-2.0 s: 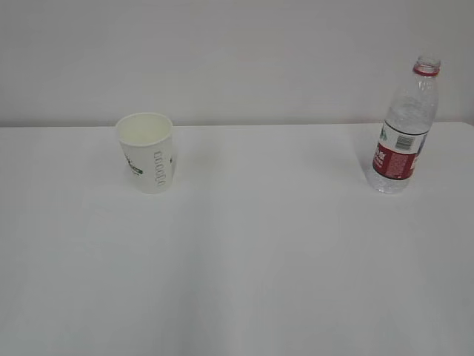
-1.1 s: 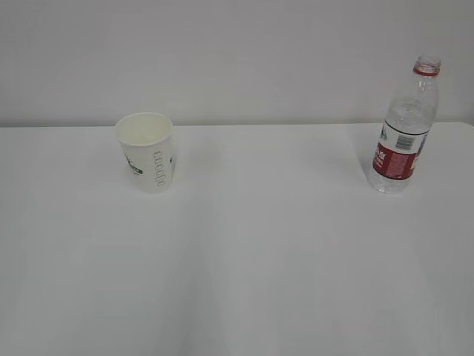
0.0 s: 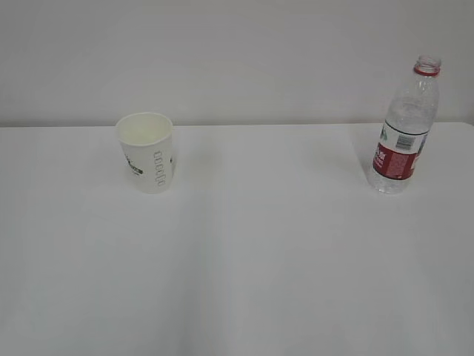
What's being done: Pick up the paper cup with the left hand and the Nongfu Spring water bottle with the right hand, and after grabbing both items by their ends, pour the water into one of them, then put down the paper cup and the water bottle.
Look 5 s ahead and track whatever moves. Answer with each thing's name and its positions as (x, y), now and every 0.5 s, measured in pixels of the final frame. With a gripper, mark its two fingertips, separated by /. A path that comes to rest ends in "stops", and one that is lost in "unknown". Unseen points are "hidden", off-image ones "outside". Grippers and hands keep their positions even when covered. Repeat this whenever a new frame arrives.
robot's right gripper: outside outside outside outside outside outside outside outside outside outside (451, 84)/outside

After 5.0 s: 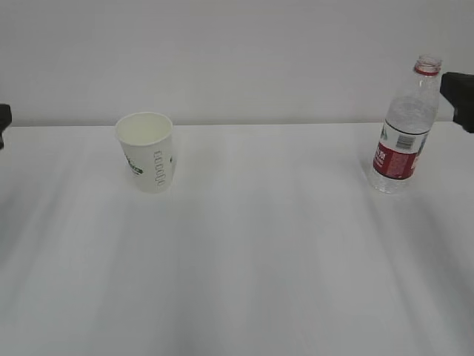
robot's left gripper: outside/(1, 110) outside/(10, 165) (7, 226)/(43, 234) (13, 231)/(48, 238) (21, 232)/(55, 241) (38, 220)/(70, 232) (41, 221)/(73, 234) (43, 213)/(80, 229) (45, 201)/(83, 218) stops
robot's right gripper: (449, 86)/outside (429, 117)/(473, 106) (428, 151)/(472, 140) (435, 172)/outside (423, 188)/(465, 179) (424, 214)/(465, 209) (422, 200)/(464, 192) (412, 192)/(460, 183) (397, 188)/(443, 179) (391, 175)/(435, 169) (382, 167)/(425, 162)

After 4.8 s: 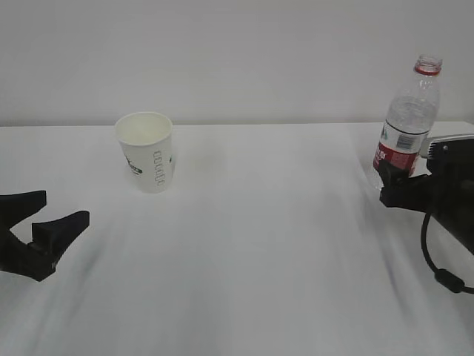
clear water bottle with red label: (405, 128) (405, 128) (405, 128) (405, 128) (405, 128) (403, 129) (406, 139) (421, 149) (438, 158) (456, 167) (461, 170)
robot's left gripper: (45, 202)/(82, 218) (46, 202)/(82, 218) (46, 201)/(82, 218) (46, 201)/(82, 218) (46, 201)/(82, 218) (46, 201)/(82, 218) (46, 201)/(81, 218) (52, 219)/(86, 234) (58, 224)/(91, 241) (77, 221)/(108, 241) (81, 192)/(118, 215)
robot's right gripper: (385, 168)/(428, 163) (379, 163)/(421, 158) (383, 155)/(426, 150) (377, 151)/(417, 145) (377, 147)/(413, 142) (377, 147)/(407, 142) (377, 161)/(408, 154) (397, 156)/(431, 147) (427, 171)/(465, 161) (429, 187)/(467, 178) (427, 187)/(465, 178)

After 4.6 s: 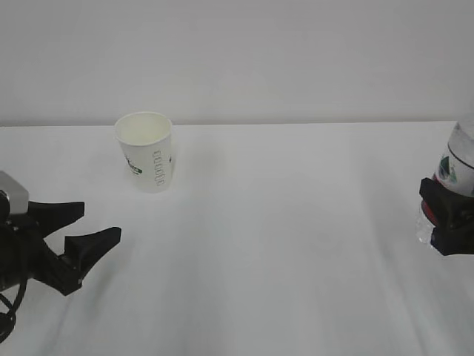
white paper cup: (147, 152) (147, 152) (147, 152) (147, 152) (147, 152) (146, 151) (143, 147) (140, 142) (135, 139) stops
robot's left gripper: (81, 213)/(113, 234) (79, 186)/(117, 207) (88, 179)/(124, 197) (110, 173)/(144, 190) (118, 167)/(152, 181) (119, 156)/(153, 169) (105, 153)/(140, 162) (93, 151)/(129, 157) (79, 149)/(116, 155) (112, 156)/(144, 169) (110, 155)/(144, 168)

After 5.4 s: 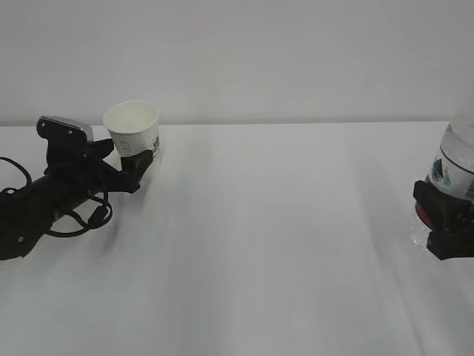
white paper cup: (135, 139) (135, 134) (136, 133) (130, 132) (124, 131) (101, 150) (73, 175) (55, 199) (77, 220) (111, 227) (151, 235)
clear water bottle with red label: (455, 170) (455, 170) (455, 170) (455, 170) (455, 170) (456, 177) (457, 187) (456, 196) (454, 200) (451, 201) (449, 201)
robot's left gripper: (111, 145)/(145, 154) (116, 138)/(150, 145) (121, 138)/(153, 145) (126, 140)/(152, 146) (116, 142)/(142, 148) (93, 145)/(122, 152) (63, 165)/(96, 175) (39, 211)/(74, 222) (63, 228)/(93, 246) (99, 232)/(123, 260) (154, 222)/(175, 259)
robot's right gripper: (420, 189)/(458, 179) (420, 189)/(458, 179) (420, 189)/(458, 179) (420, 189)/(458, 179) (420, 189)/(458, 179) (420, 189)/(458, 179) (419, 194)/(456, 183) (417, 221)/(453, 209) (410, 225)/(445, 213) stops

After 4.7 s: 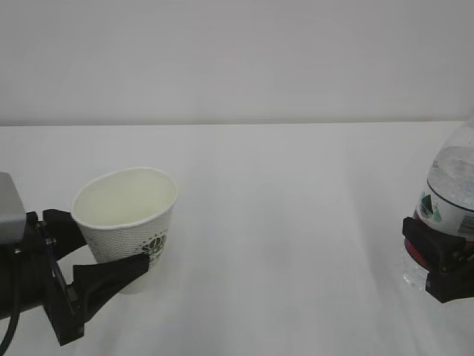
white paper cup: (126, 227) (165, 239) (204, 251) (222, 272) (232, 287) (233, 289) (233, 290) (233, 291) (230, 283) (224, 264) (216, 246)
clear water bottle with red label: (450, 201) (448, 201) (445, 200) (431, 193) (401, 182) (385, 160) (334, 135) (294, 129) (276, 127) (277, 125) (281, 117)
robot's left gripper: (119, 227)/(142, 259) (169, 226)/(189, 266) (196, 246)/(215, 294) (214, 265)/(232, 320) (221, 276)/(239, 336) (222, 278)/(239, 338) (222, 279)/(239, 339) (223, 281)/(239, 341) (222, 279)/(239, 339) (214, 259)/(235, 311) (204, 241)/(228, 287)
robot's right gripper: (409, 226)/(443, 213) (408, 226)/(443, 213) (404, 228)/(438, 214) (386, 229)/(417, 210) (354, 225)/(379, 198) (339, 205)/(362, 176) (296, 186)/(316, 152) (271, 182)/(287, 143) (261, 170)/(274, 125) (276, 143)/(291, 99) (283, 137)/(297, 94)

